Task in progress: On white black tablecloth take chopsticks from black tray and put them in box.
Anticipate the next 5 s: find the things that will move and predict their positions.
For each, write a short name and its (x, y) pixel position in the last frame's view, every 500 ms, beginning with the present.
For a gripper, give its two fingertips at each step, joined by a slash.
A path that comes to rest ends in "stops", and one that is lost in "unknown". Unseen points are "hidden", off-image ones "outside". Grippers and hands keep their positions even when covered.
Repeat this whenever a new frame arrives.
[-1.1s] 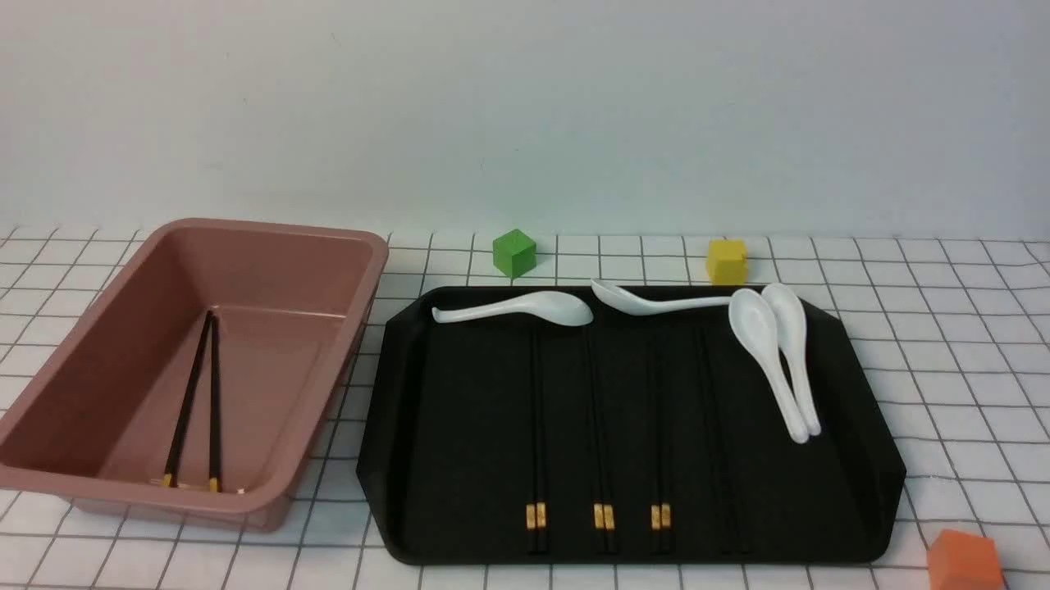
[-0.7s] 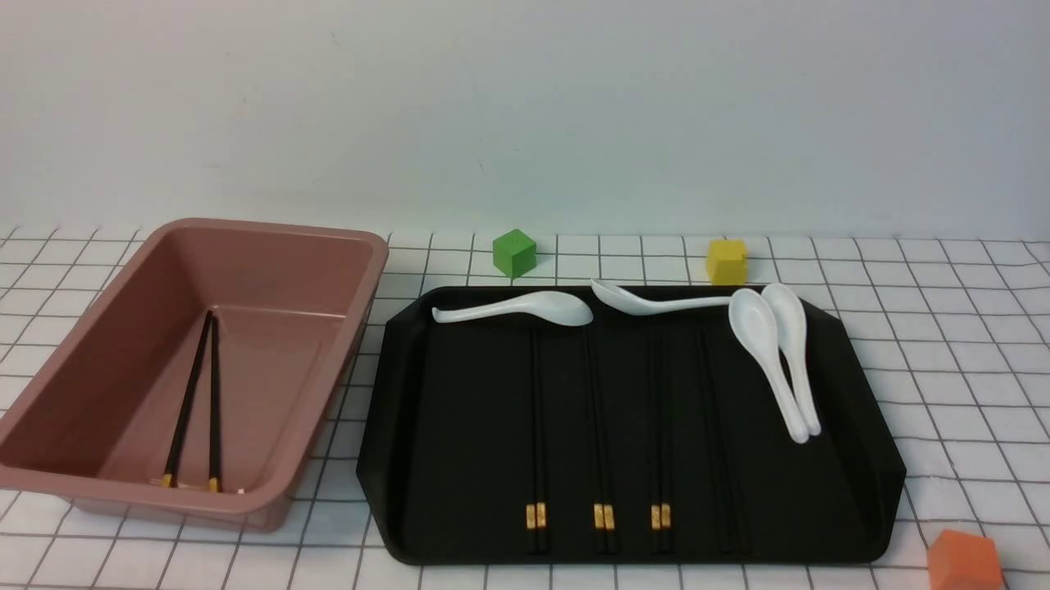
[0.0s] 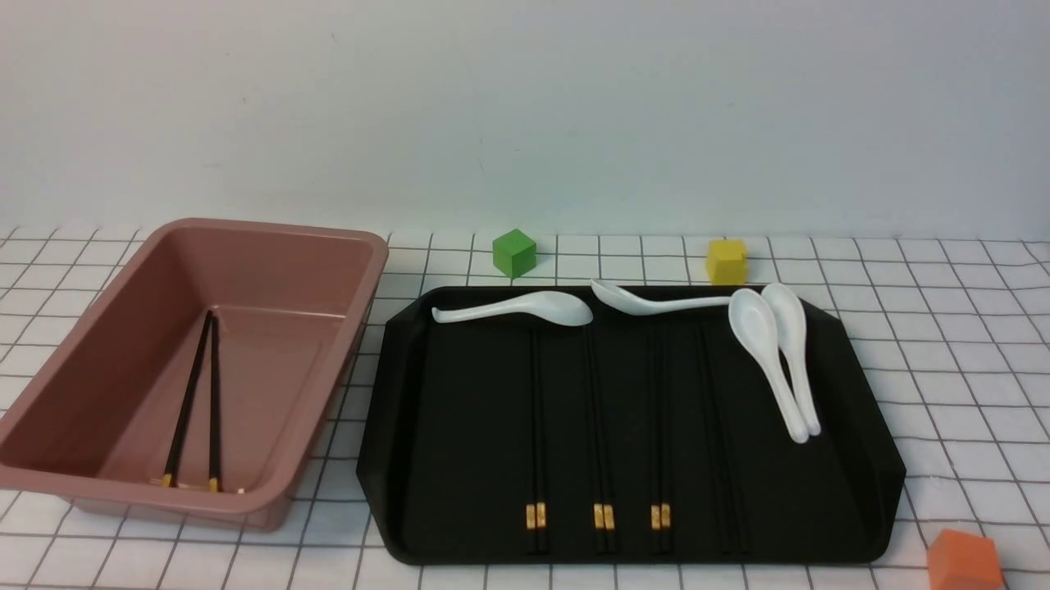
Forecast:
pair of black chopsticks with gold bands: (536, 436) (536, 436) (536, 436) (536, 436) (536, 436) (536, 436) (407, 260) (270, 333) (233, 405) stops
robot's left gripper: outside (108, 580)/(106, 575) outside (470, 538)/(471, 538) (512, 478)/(563, 478) (528, 498)/(551, 498) (407, 315)/(428, 313) (244, 382)/(264, 380) (211, 355)/(216, 355) (69, 429)/(69, 429) (81, 519)/(81, 519)

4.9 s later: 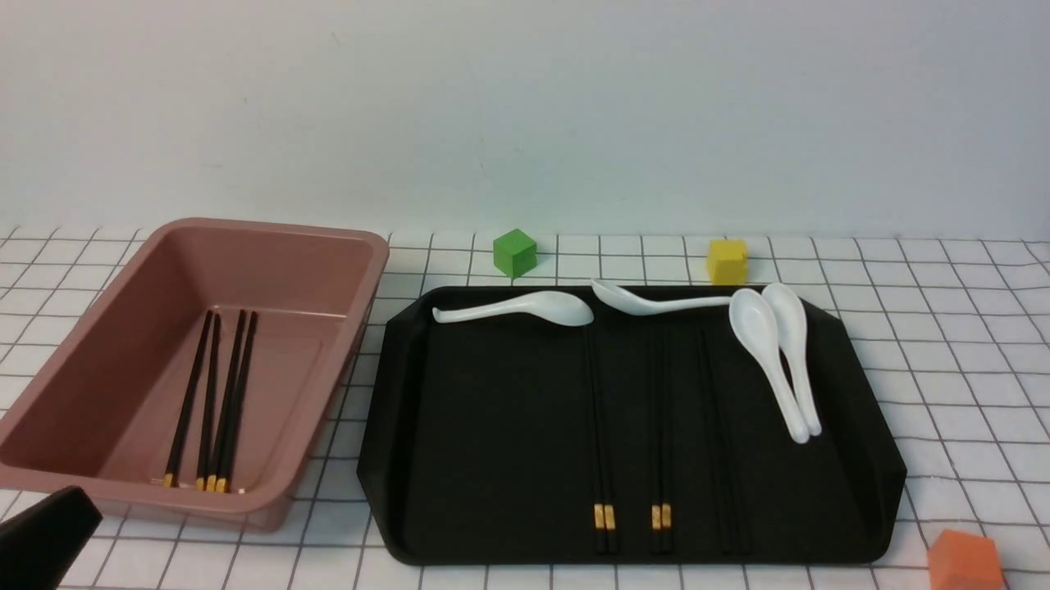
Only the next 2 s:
robot's left gripper: (80, 511)/(80, 511) (92, 549)/(92, 549) outside outside outside

